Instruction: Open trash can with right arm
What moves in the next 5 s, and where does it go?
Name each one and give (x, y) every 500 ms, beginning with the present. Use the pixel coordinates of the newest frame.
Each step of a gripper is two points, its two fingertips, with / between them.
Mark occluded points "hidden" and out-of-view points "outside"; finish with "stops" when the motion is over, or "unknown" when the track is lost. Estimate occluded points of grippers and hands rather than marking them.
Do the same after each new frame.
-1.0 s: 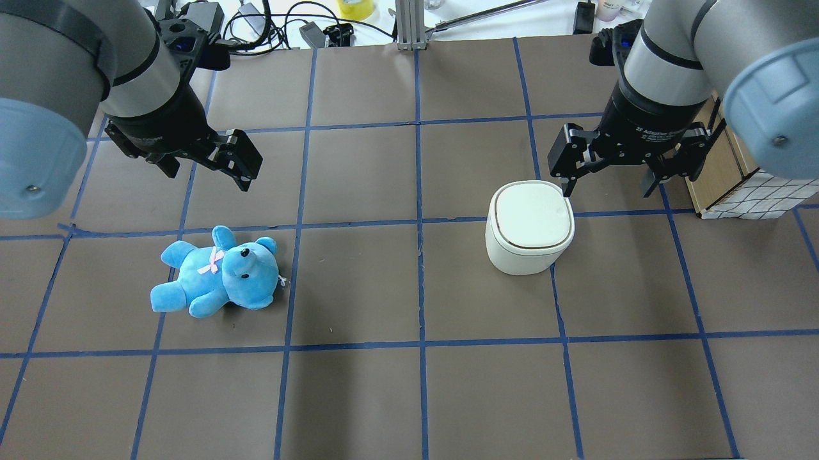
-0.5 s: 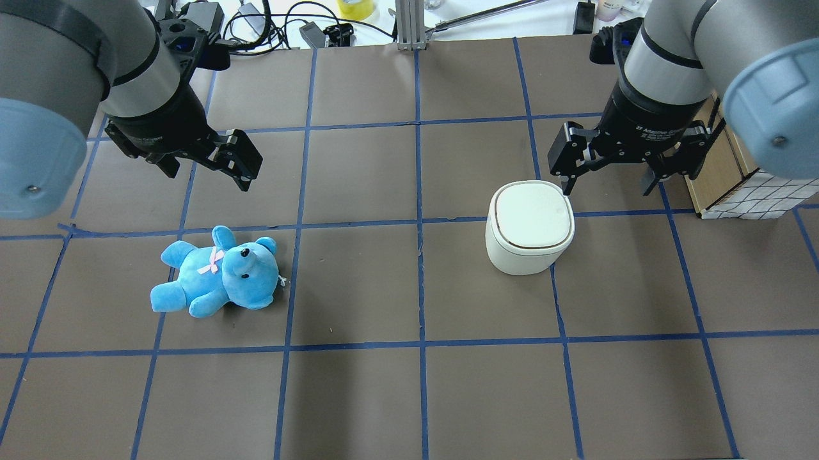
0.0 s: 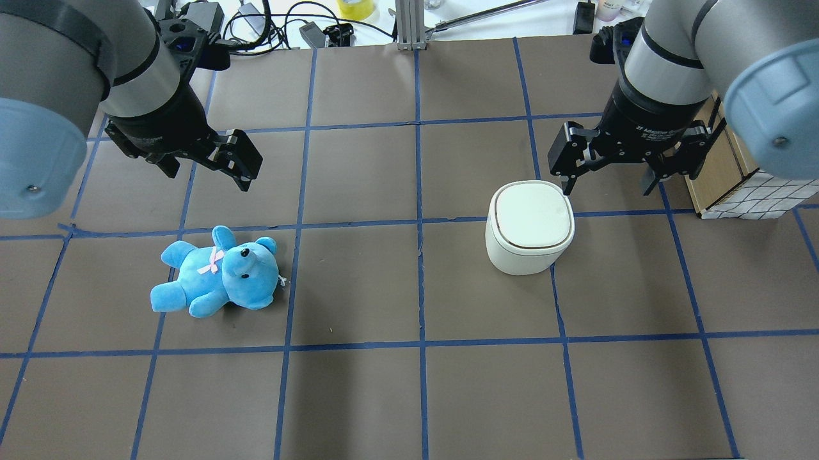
robot's right gripper: (568, 190)/(641, 191) (568, 188)/(640, 189) (568, 188)/(640, 189) (568, 188)/(640, 189) (568, 188)/(640, 189) (568, 187)/(640, 188) (568, 189)/(638, 190) (582, 192)/(618, 193) (586, 194)/(586, 194) (572, 203)/(572, 203) (566, 210)/(566, 210)

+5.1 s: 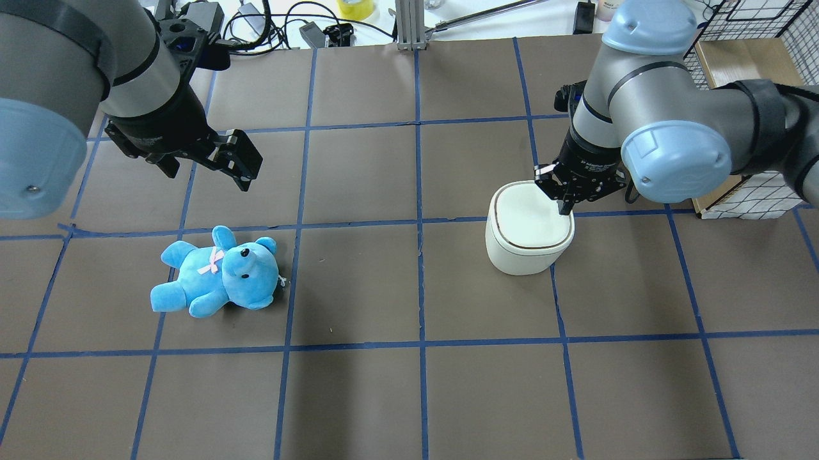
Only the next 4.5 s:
robot's right gripper: (565, 211)/(565, 211) (563, 219)/(563, 219) (562, 220)/(562, 220) (563, 210)/(564, 210) (559, 177)/(586, 179) (561, 155)/(624, 159) (573, 161)/(645, 164) (577, 163)/(650, 166) stops

